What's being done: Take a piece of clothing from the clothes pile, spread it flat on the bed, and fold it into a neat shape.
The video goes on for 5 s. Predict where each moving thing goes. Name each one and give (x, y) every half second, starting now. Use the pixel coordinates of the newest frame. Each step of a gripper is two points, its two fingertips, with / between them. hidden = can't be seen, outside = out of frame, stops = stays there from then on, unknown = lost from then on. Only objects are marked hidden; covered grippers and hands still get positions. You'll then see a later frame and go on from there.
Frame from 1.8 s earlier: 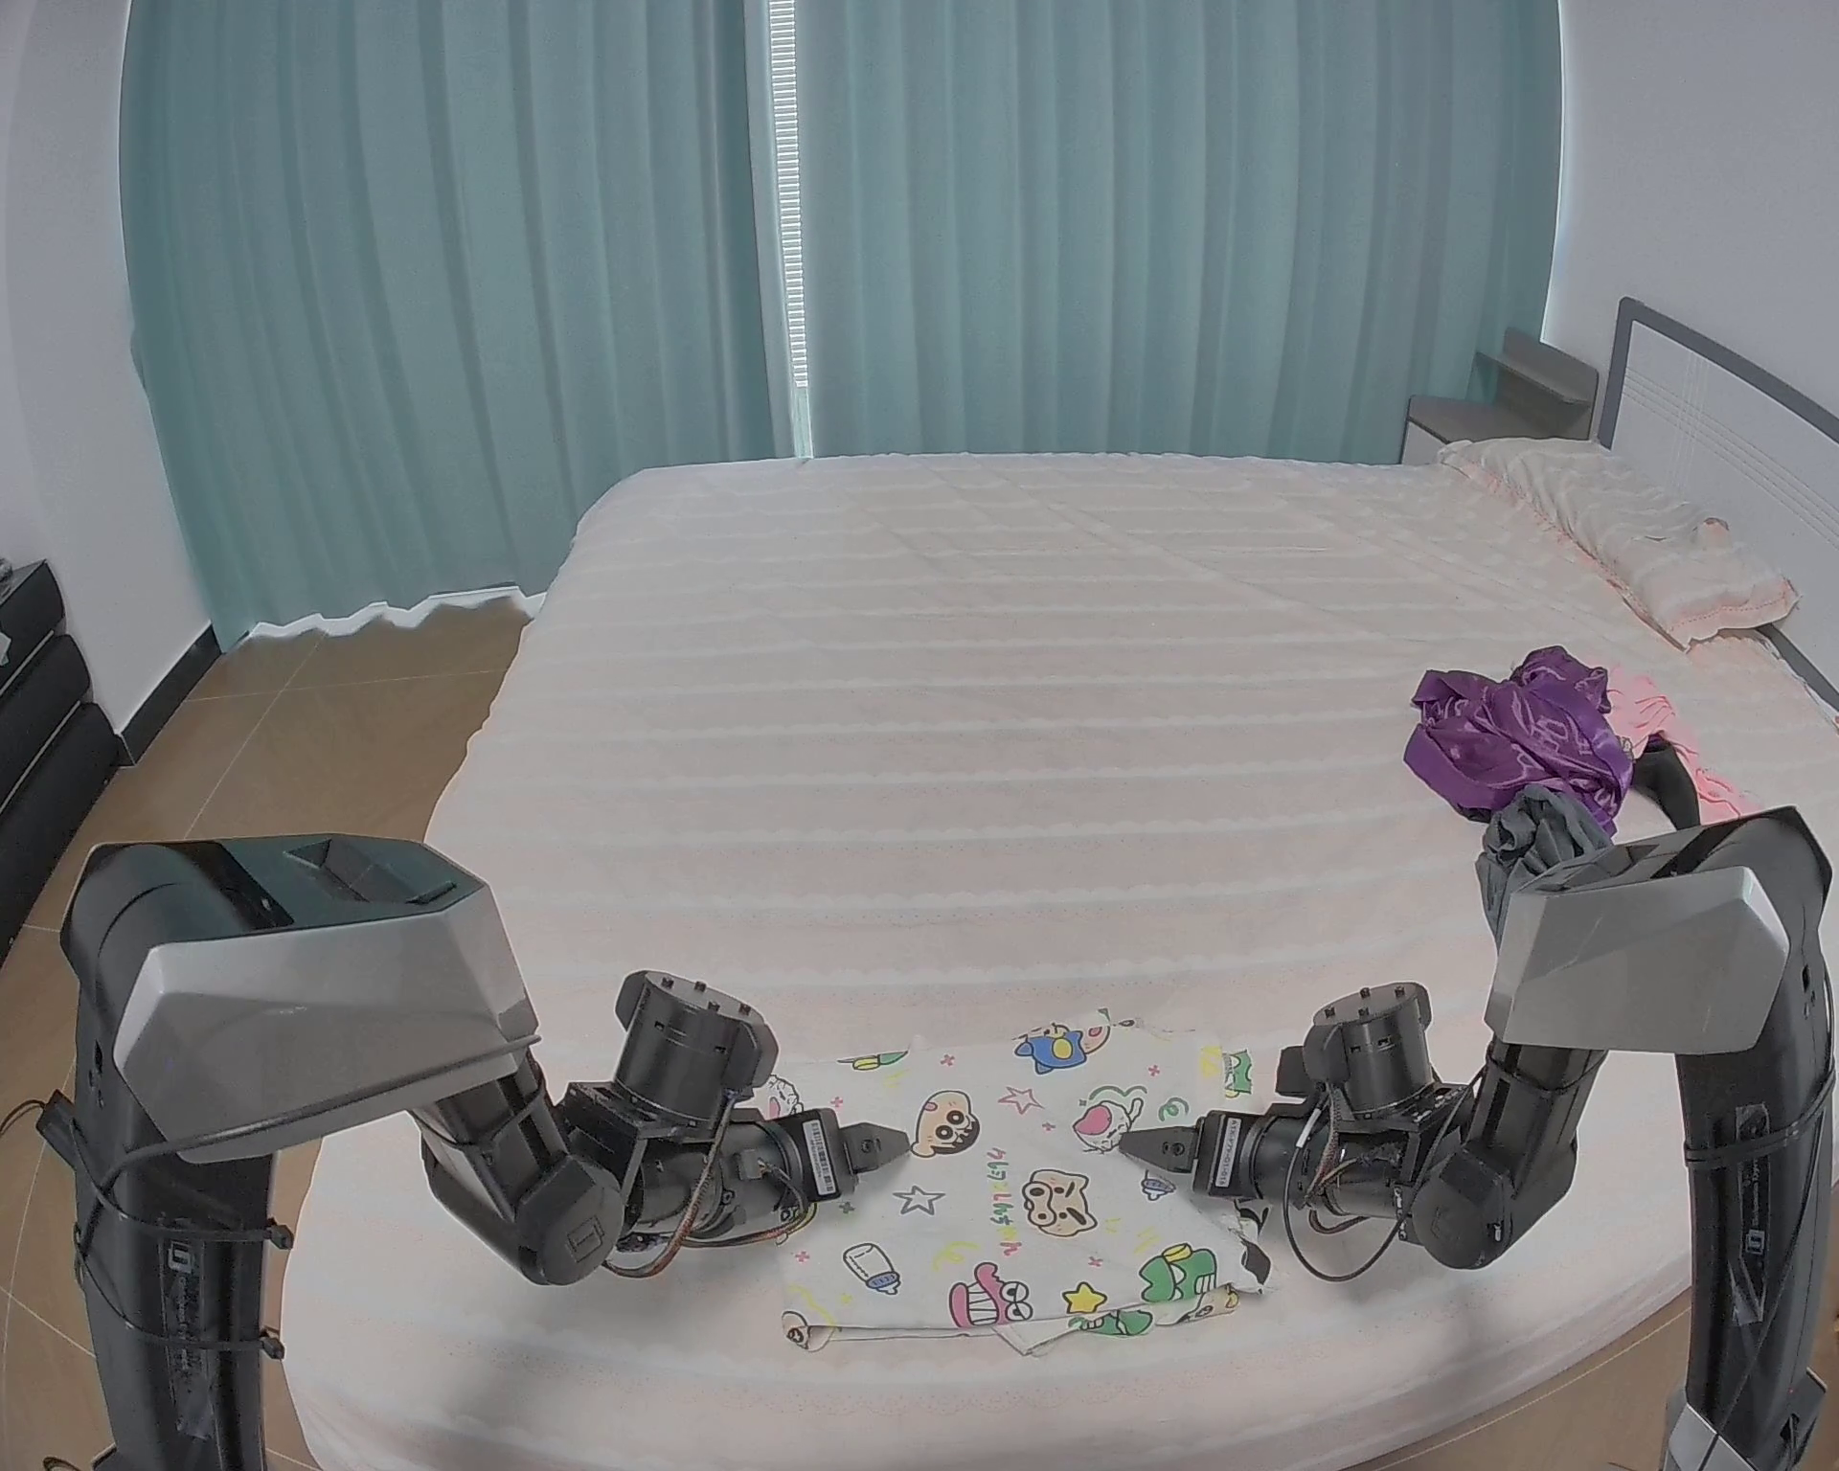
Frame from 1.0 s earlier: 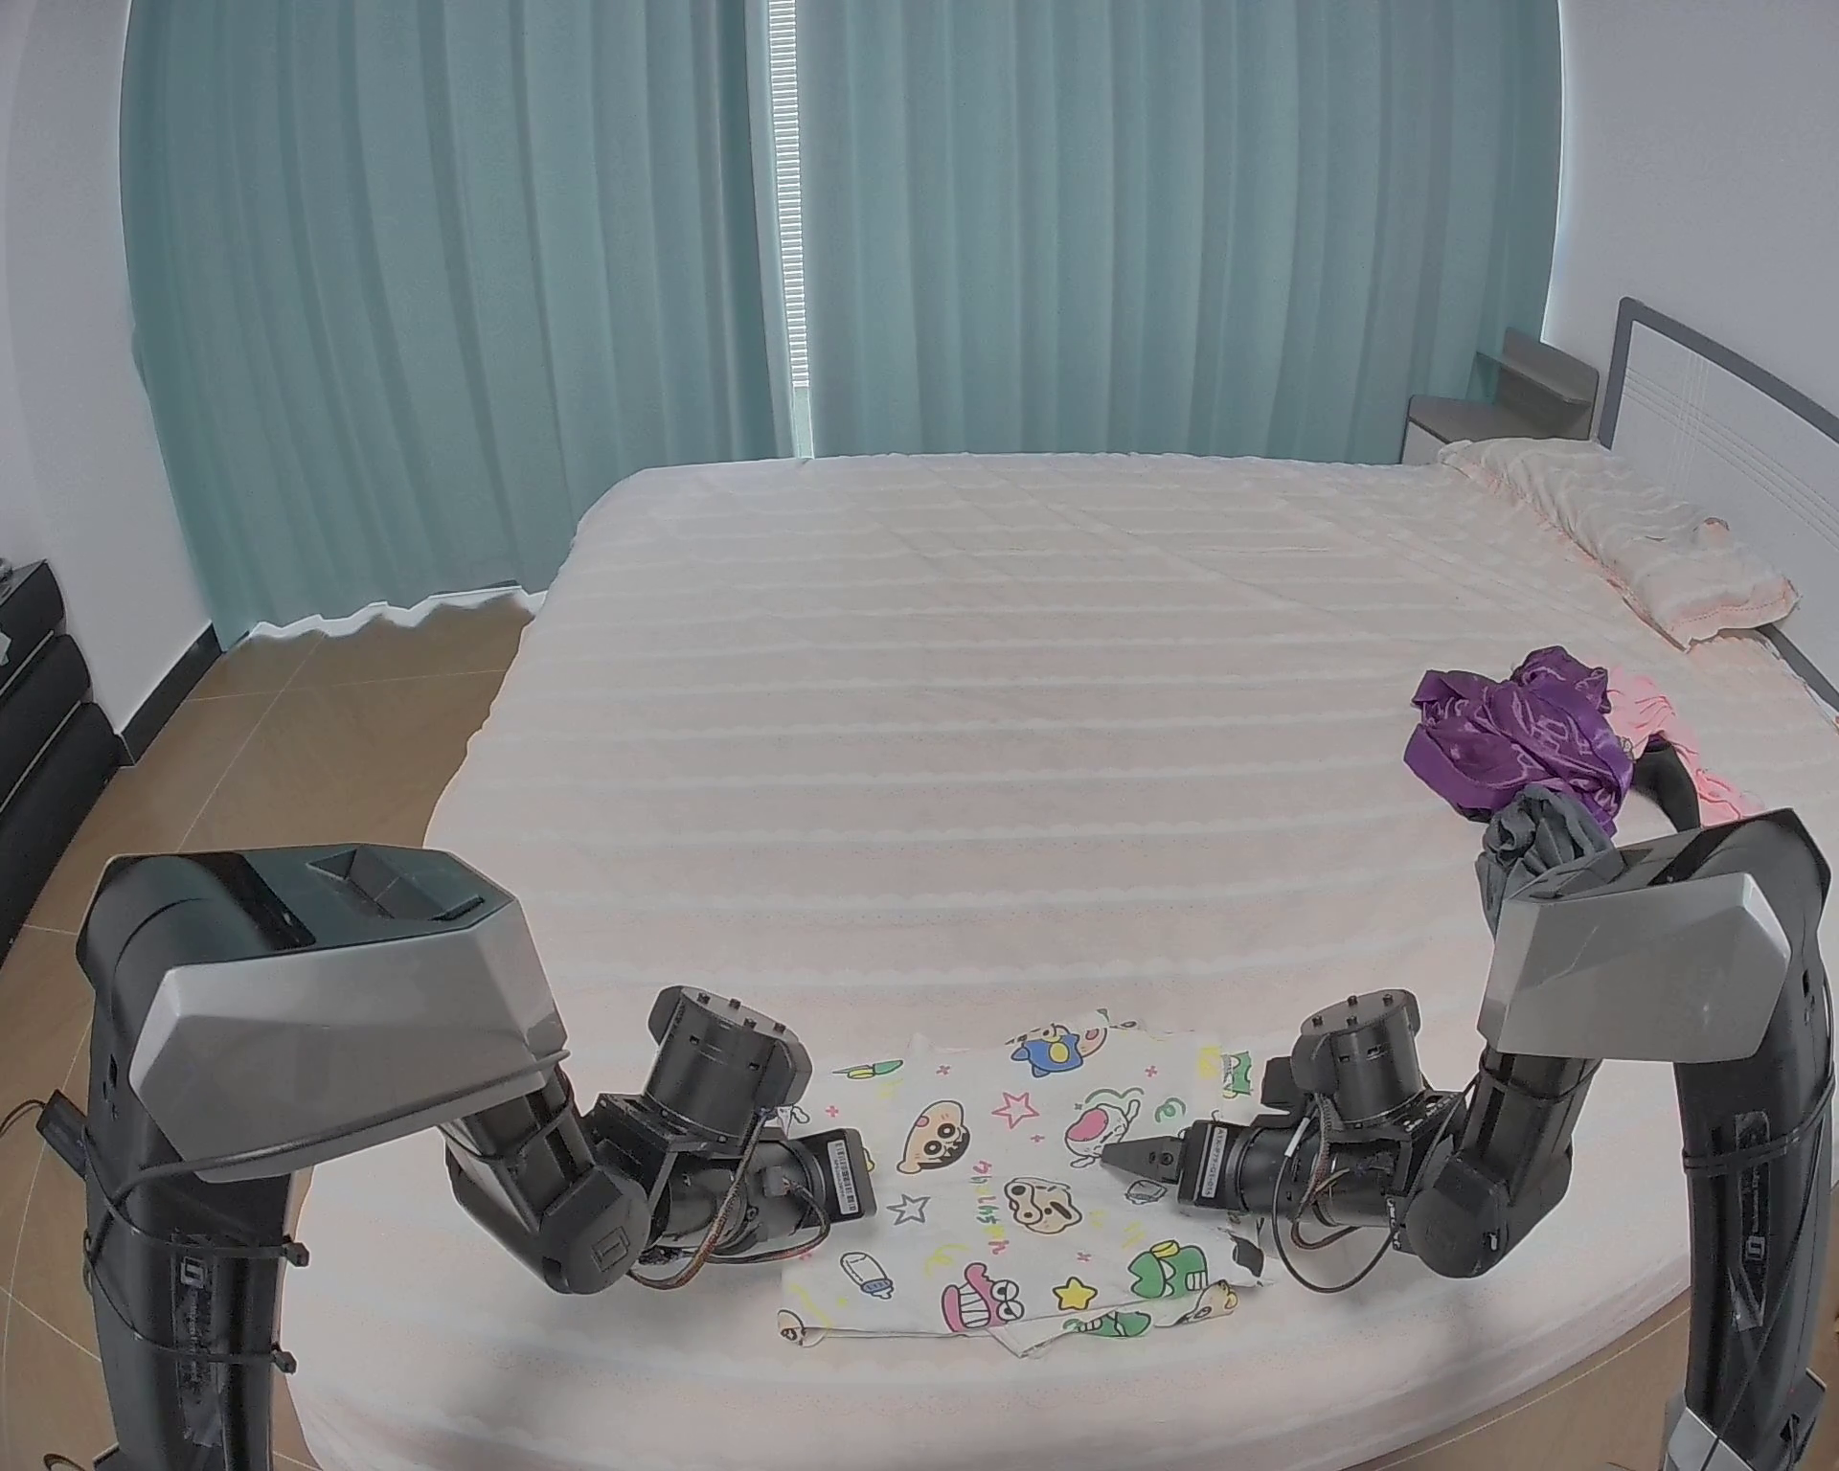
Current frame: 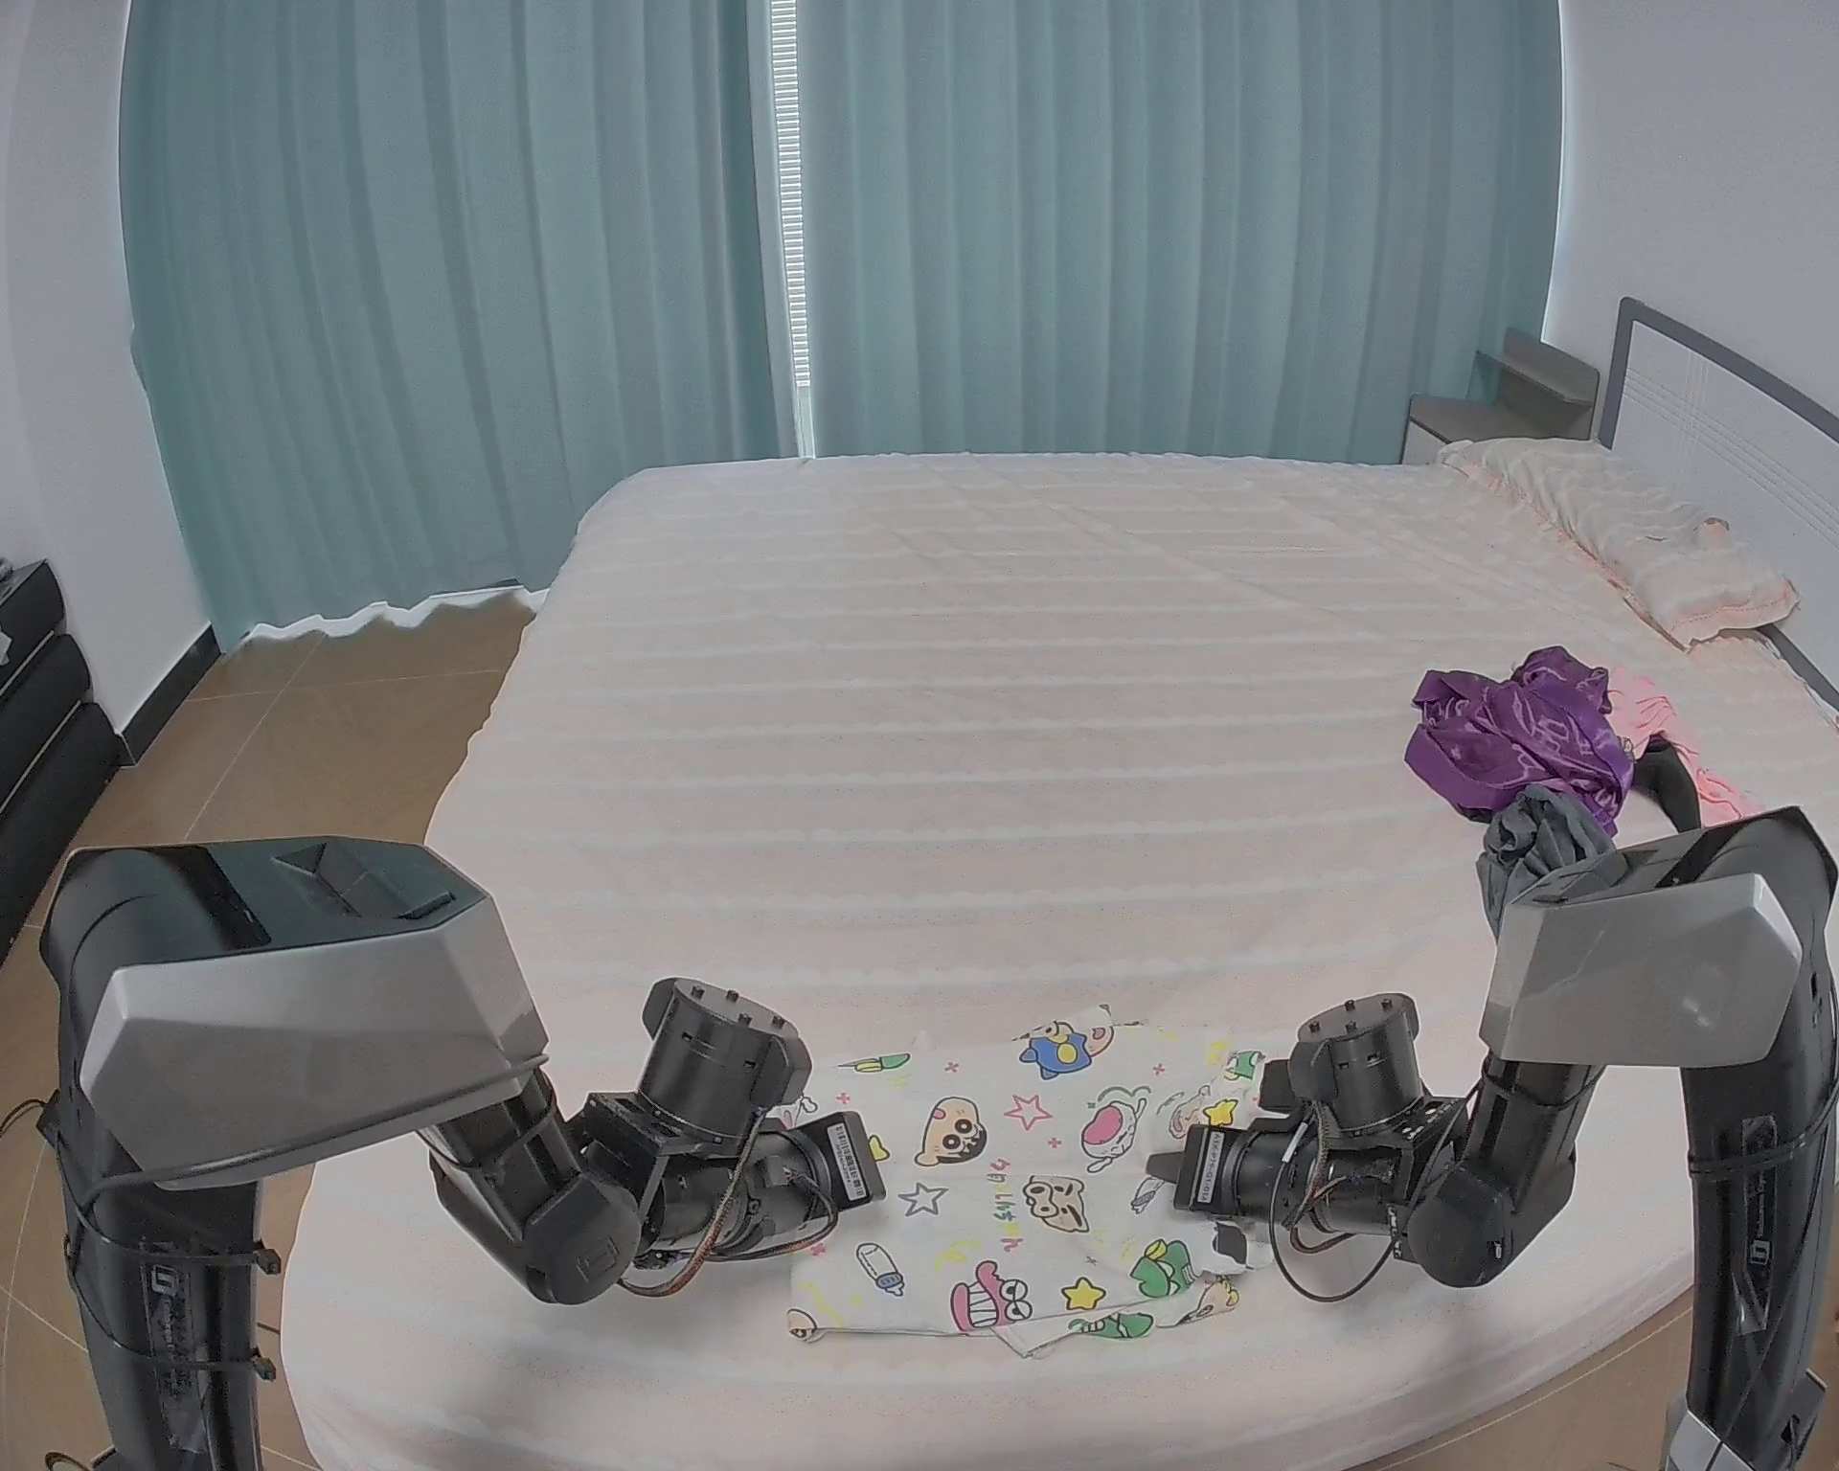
robot's left gripper: (854, 1168)/(864, 1165) (854, 1164)/(863, 1161) (860, 1165)/(869, 1162) (862, 1167)/(871, 1164) (861, 1164)/(870, 1161) (777, 1193)/(902, 1151) (715, 1142)/(811, 1073) (692, 1115)/(782, 1039) stops
robot's right gripper: (1158, 1155)/(1166, 1157) (1165, 1143)/(1173, 1144) (1172, 1129)/(1180, 1131) (1175, 1126)/(1183, 1127) (1176, 1127)/(1184, 1129) (1133, 1148)/(1236, 1162) (1183, 1244)/(1285, 1230) (1226, 1278)/(1230, 1277) (1250, 1298)/(1255, 1296) (1205, 1262)/(1304, 1230) (1142, 1042)/(1236, 1052)

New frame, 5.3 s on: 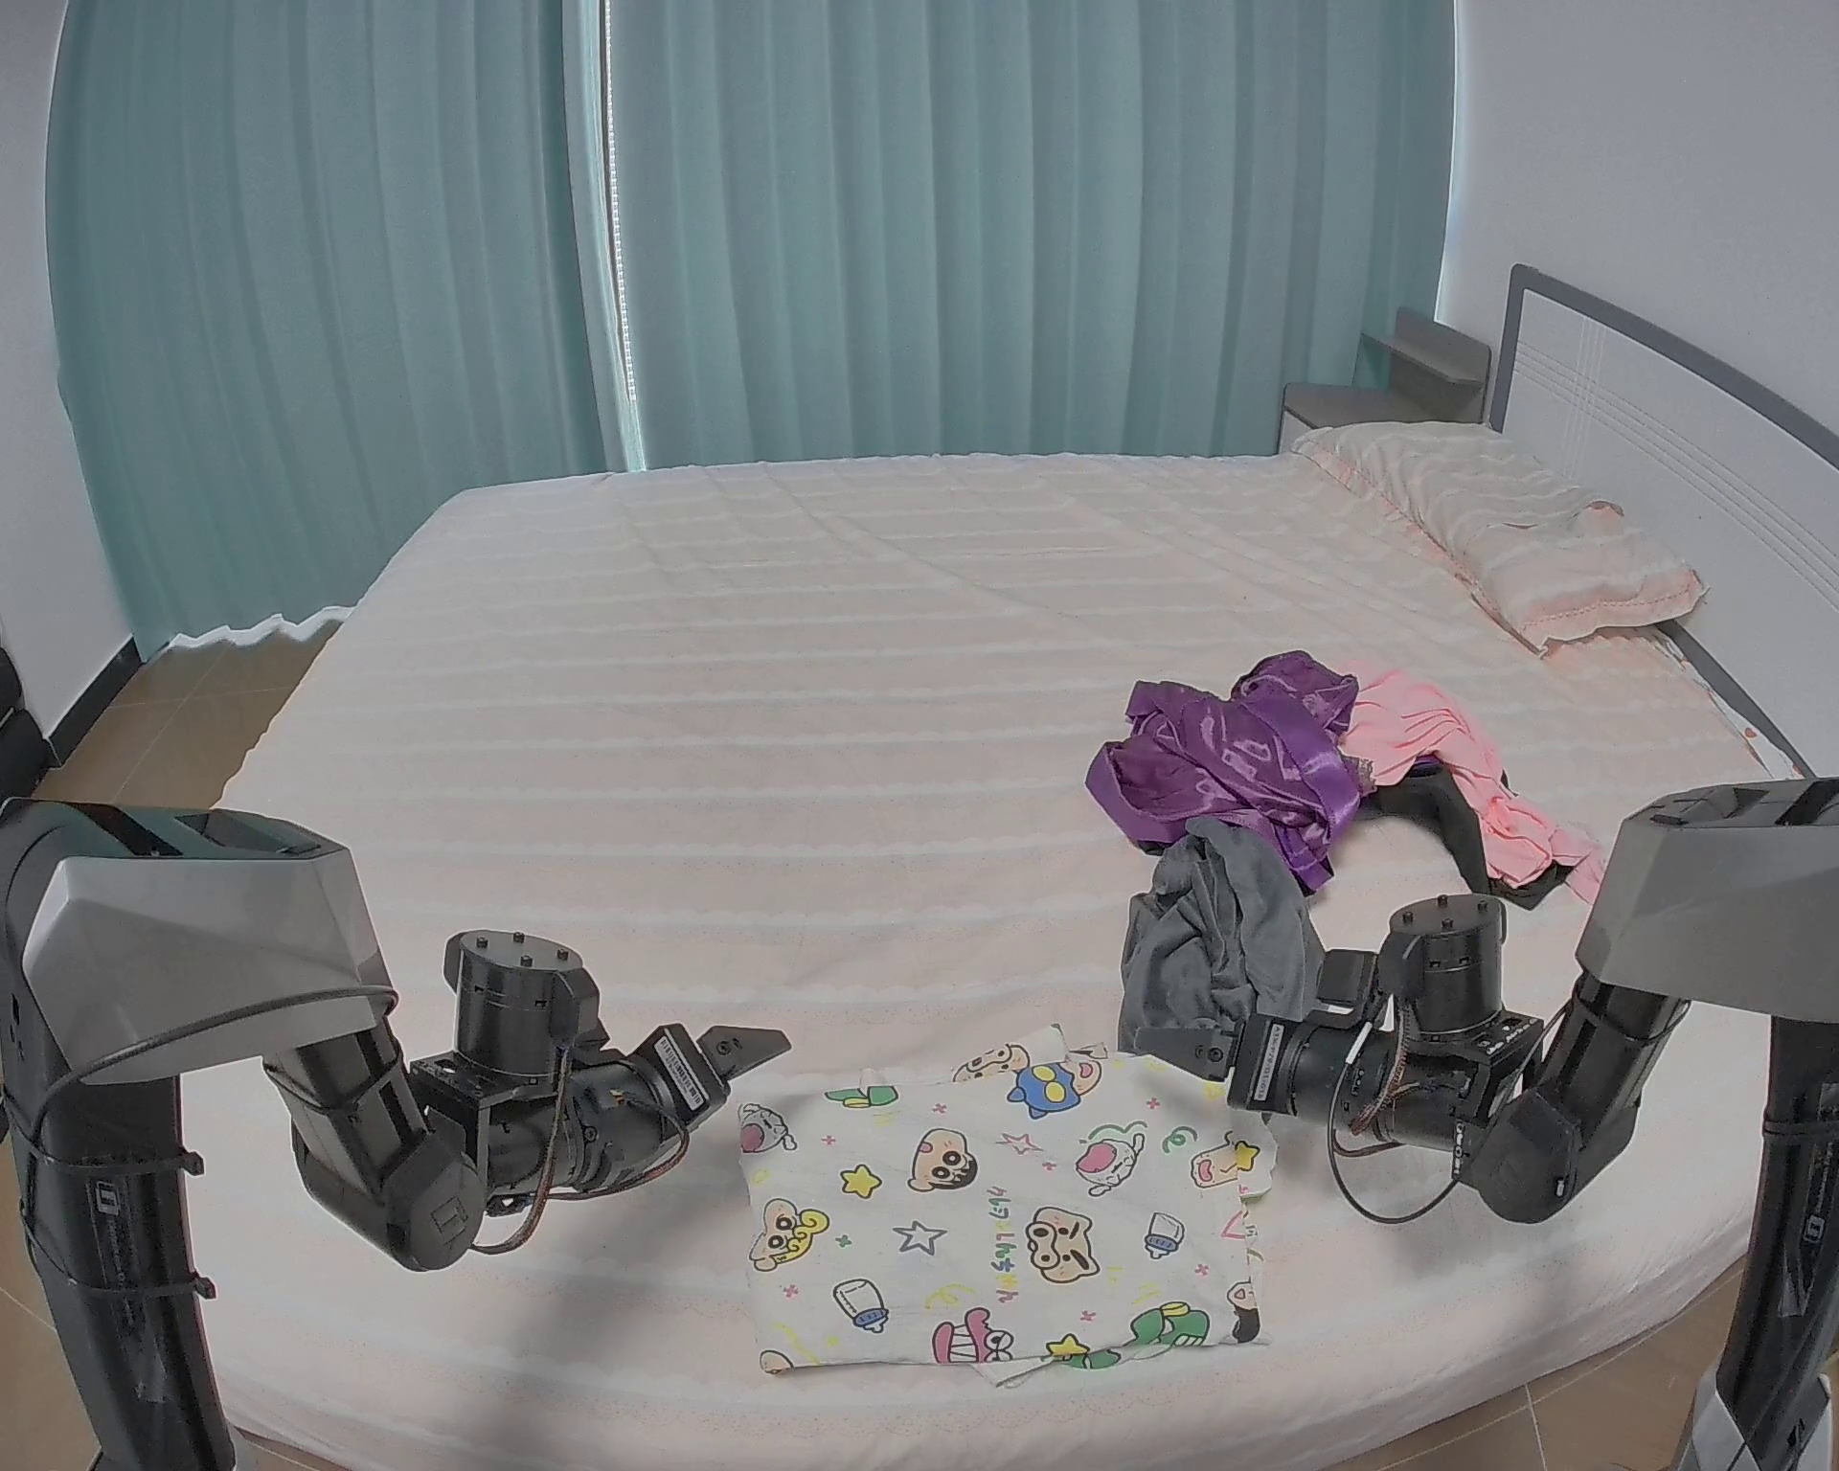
robot's left gripper: (692, 1119)/(781, 1044) (693, 1123)/(782, 1049) (693, 1124)/(782, 1050) (693, 1125)/(782, 1051) (683, 1126)/(771, 1051) (649, 1084)/(731, 1006) (476, 868)/(577, 794) (217, 848)/(335, 783) (18, 1022)/(127, 990) outside/(27, 1134) (45, 1195)/(178, 1247)
robot's right gripper: (1141, 1039)/(1235, 1056) (1156, 1068)/(1200, 1076) (1205, 1027)/(1209, 1028) (1211, 1020)/(1215, 1022) (1189, 956)/(1277, 990) (1298, 962)/(1378, 1003) (1471, 911)/(1539, 958) (1637, 989)/(1692, 1004) (1738, 1148)/(1798, 1122) (1763, 1186)/outside (1737, 1214)/outside

